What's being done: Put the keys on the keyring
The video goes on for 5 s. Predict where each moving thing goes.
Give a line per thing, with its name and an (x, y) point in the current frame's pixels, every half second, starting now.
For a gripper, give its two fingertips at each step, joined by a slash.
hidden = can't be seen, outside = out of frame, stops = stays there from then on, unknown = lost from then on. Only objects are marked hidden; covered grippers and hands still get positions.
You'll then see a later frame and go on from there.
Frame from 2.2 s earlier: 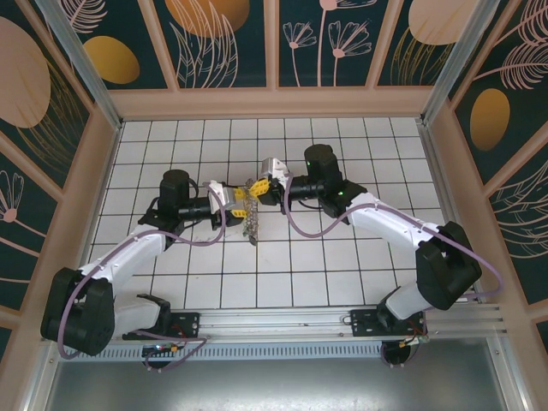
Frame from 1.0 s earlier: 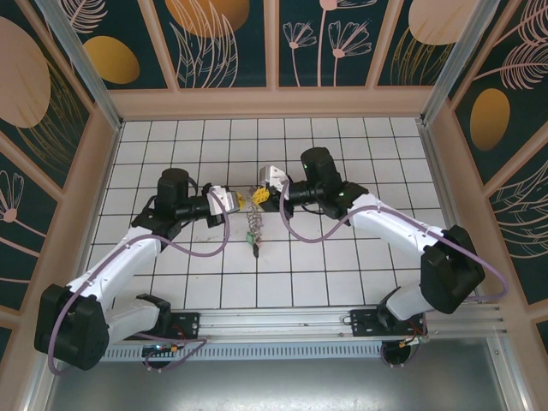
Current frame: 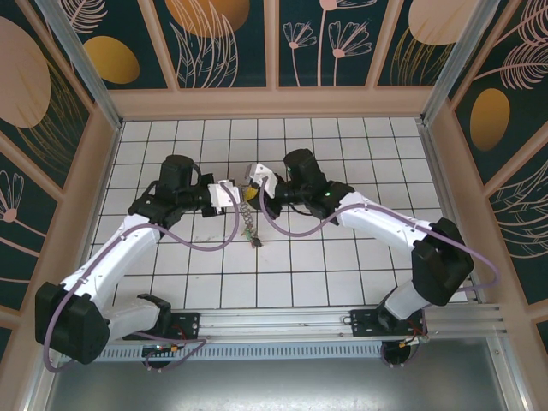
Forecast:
large metal keyring disc with tagged keys: (247, 214) (242, 211) (244, 200) (248, 190) (250, 187) (250, 189) (249, 190) stops
key with yellow tag: (244, 190) (243, 184) (243, 174) (245, 164) (246, 160) stops
robot's left gripper: (238, 191)/(238, 192) (235, 182)/(236, 183) (241, 166)/(241, 167) (243, 157)/(243, 157) (243, 154)/(243, 154) (244, 153)/(244, 153) (244, 151)/(244, 152) (245, 152)/(245, 153) (244, 152)/(245, 153) (244, 151)/(244, 152) (238, 158)/(241, 169)
robot's right gripper: (245, 198)/(245, 198) (248, 200)/(250, 192) (267, 176)/(272, 164) (256, 150)/(262, 152) (251, 155)/(256, 161) (248, 155)/(250, 160) (244, 159)/(246, 163) (247, 157)/(249, 163) (248, 156)/(249, 159) stops

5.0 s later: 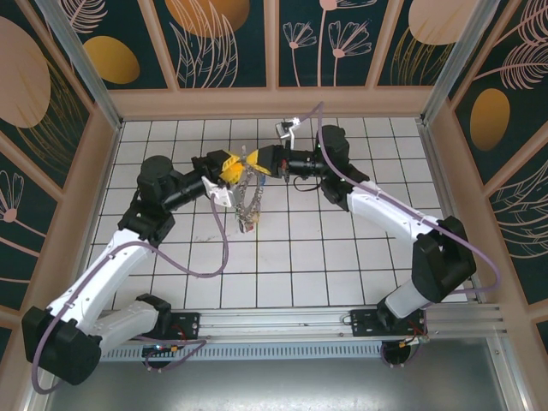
large metal keyring disc with tagged keys: (249, 194) (256, 191) (260, 176) (263, 176) (258, 183) (257, 190) (262, 200) (266, 210) (284, 214) (292, 214) (295, 214)
key with yellow tag: (245, 157) (253, 151) (258, 149) (259, 145) (254, 149) (258, 161) (272, 174) (286, 187) (314, 199) (323, 204) (327, 205)
robot's left gripper: (238, 157)/(241, 167) (227, 155)/(235, 170) (191, 139)/(215, 157) (165, 149)/(197, 149) (151, 157)/(177, 146) (146, 163)/(172, 151) (136, 173)/(163, 160) (133, 186)/(160, 173) (130, 195)/(156, 180) (126, 202)/(151, 185) (118, 206)/(143, 187)
robot's right gripper: (248, 159)/(248, 159) (258, 151)/(258, 151) (260, 148)/(260, 148) (263, 144)/(263, 144) (261, 144)/(261, 144) (235, 172)/(235, 171) (242, 177)/(242, 177) (286, 186)/(286, 186) (313, 197)/(313, 197) (328, 203)/(328, 203) (333, 204)/(339, 209)

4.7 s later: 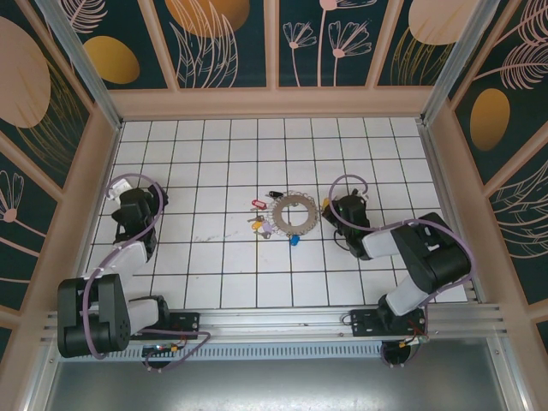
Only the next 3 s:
robot's left gripper: (126, 206)/(151, 188) (113, 200)/(140, 182) (112, 164)/(145, 153) (135, 190)/(167, 185) (140, 193)/(171, 189) (146, 190)/(176, 186) (146, 188)/(177, 185)
robot's right gripper: (331, 205)/(331, 205) (337, 188)/(347, 196) (358, 129)/(395, 130) (371, 191)/(403, 195) (366, 191)/(395, 193) (368, 185)/(397, 188) (369, 184)/(397, 187)

